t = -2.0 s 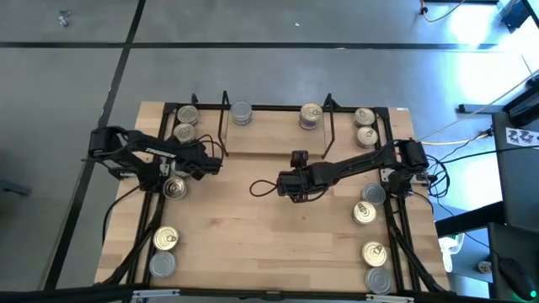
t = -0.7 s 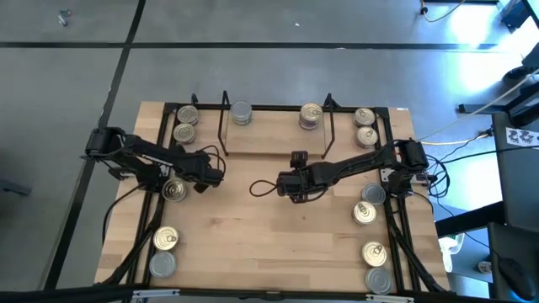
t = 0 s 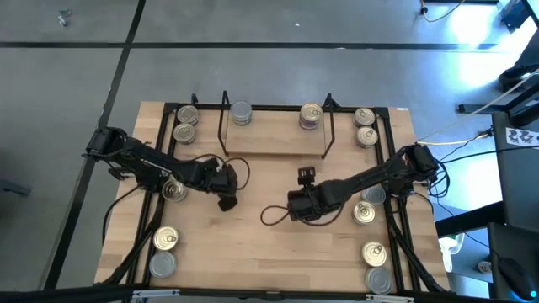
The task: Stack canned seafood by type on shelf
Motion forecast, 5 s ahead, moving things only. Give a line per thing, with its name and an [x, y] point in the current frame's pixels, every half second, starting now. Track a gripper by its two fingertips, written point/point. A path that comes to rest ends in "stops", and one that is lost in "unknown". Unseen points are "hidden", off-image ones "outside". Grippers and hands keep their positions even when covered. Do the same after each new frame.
robot's left gripper: [229, 185]/[229, 186] [250, 199]/[251, 200] [251, 202]/[251, 204] [252, 201]/[252, 203] [250, 198]/[250, 200] [249, 198]/[249, 200] stops
robot's right gripper: [301, 195]/[299, 182] [304, 205]/[303, 191] [301, 206]/[300, 193] [288, 211]/[287, 197] [267, 219]/[265, 205] [264, 215]/[261, 202] [264, 215]/[261, 202] [266, 216]/[263, 202] [267, 218]/[264, 205] [266, 212]/[261, 202] [266, 209]/[261, 199]

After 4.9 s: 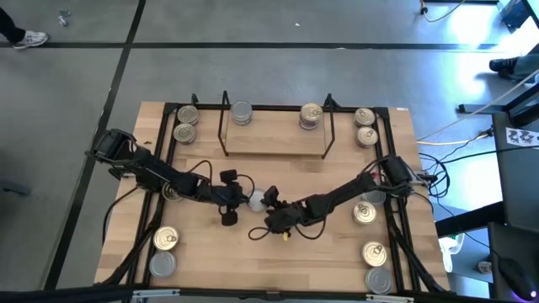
silver can: [258, 200] [257, 199] [257, 199] [257, 197] [255, 196] [253, 181] [248, 155] [242, 141] [239, 139] stops
robot's left gripper: [246, 200]/[246, 201] [246, 200]/[246, 201] [246, 200]/[246, 201] [246, 199]/[246, 200] [246, 196]/[246, 198] [232, 186]/[233, 188] [225, 182]/[226, 184] stops
robot's right gripper: [266, 211]/[261, 201] [265, 207]/[259, 199] [264, 205]/[257, 197] [259, 201]/[255, 195] [258, 199]/[255, 194] [257, 186]/[254, 181] [248, 153]/[248, 146] [243, 140]/[244, 133] [237, 139]/[237, 132] stops

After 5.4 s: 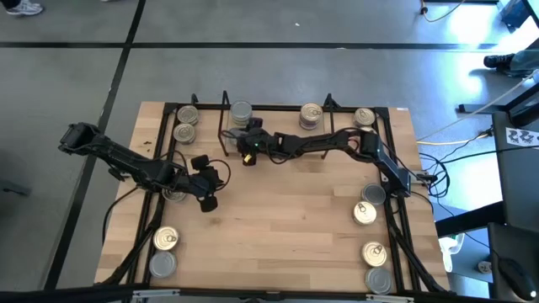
robot's left gripper: [223, 182]/[224, 184] [223, 182]/[224, 184] [224, 183]/[224, 184] [228, 184]/[228, 192] [228, 210]/[225, 221] [196, 247]/[194, 257] [165, 264]/[165, 272] [169, 263]/[169, 269] [201, 245]/[200, 250] [225, 229]/[224, 233] [214, 232]/[213, 236]
robot's right gripper: [238, 143]/[240, 128] [238, 146]/[241, 132] [242, 163]/[243, 148] [253, 201]/[252, 185] [266, 219]/[267, 204] [271, 236]/[274, 220] [266, 244]/[270, 228] [265, 249]/[269, 232] stops

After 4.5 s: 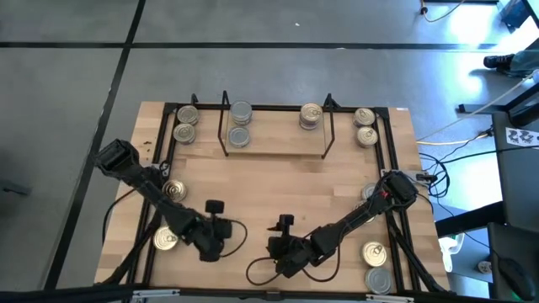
silver can: hidden hidden [228, 227] [240, 220] [253, 215] stops
robot's left gripper: [225, 229]/[224, 233] [214, 232]/[213, 236] [219, 233]/[219, 237] [243, 218]/[243, 222] [256, 214]/[256, 218] [250, 209]/[250, 213] [249, 210]/[248, 214] stops
robot's right gripper: [266, 246]/[268, 229] [265, 247]/[266, 230] [268, 240]/[267, 224] [285, 225]/[283, 211] [295, 221]/[292, 207] [281, 225]/[278, 210] [276, 228]/[273, 212] [265, 229]/[262, 214] [267, 227]/[260, 216] [266, 225]/[259, 215] [262, 218]/[255, 209]

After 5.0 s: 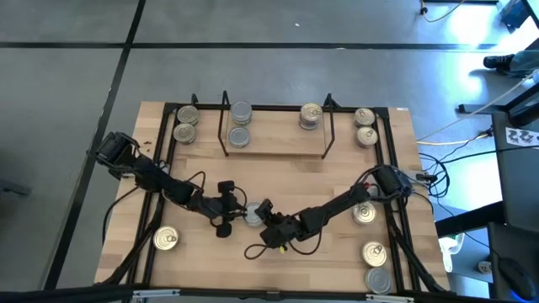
silver can: [254, 215] [253, 215] [251, 207] [249, 170] [244, 141] [239, 132] stops
robot's left gripper: [245, 211]/[244, 215] [245, 210]/[245, 214] [238, 207]/[238, 211] [222, 195]/[223, 198] [222, 194]/[223, 197] [223, 190]/[224, 194] stops
robot's right gripper: [262, 218]/[255, 209] [258, 217]/[254, 210] [257, 211]/[254, 205] [254, 174]/[253, 167] [246, 147]/[246, 140] [243, 137]/[243, 130] [241, 134]/[242, 127] [241, 139]/[241, 128] [242, 140]/[243, 125] [246, 139]/[245, 124] [248, 140]/[246, 125]

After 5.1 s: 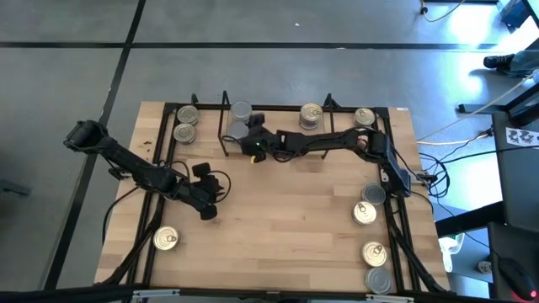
gold pull-tab can: [364, 213] [364, 213] [364, 213] [364, 213] [364, 213] hidden hidden hidden hidden [328, 208] [311, 209]
robot's left gripper: [224, 189]/[224, 192] [223, 189]/[224, 192] [224, 189]/[224, 193] [227, 185]/[229, 194] [237, 193]/[238, 204] [246, 205]/[247, 217] stops
robot's right gripper: [247, 138]/[246, 122] [251, 141]/[249, 126] [263, 154]/[265, 137] [280, 181]/[279, 164] [318, 193]/[322, 176] [357, 214]/[368, 199] [364, 216]/[378, 207] [357, 218]/[371, 210] [344, 218]/[357, 209] [321, 212]/[333, 203] [303, 213]/[312, 200]

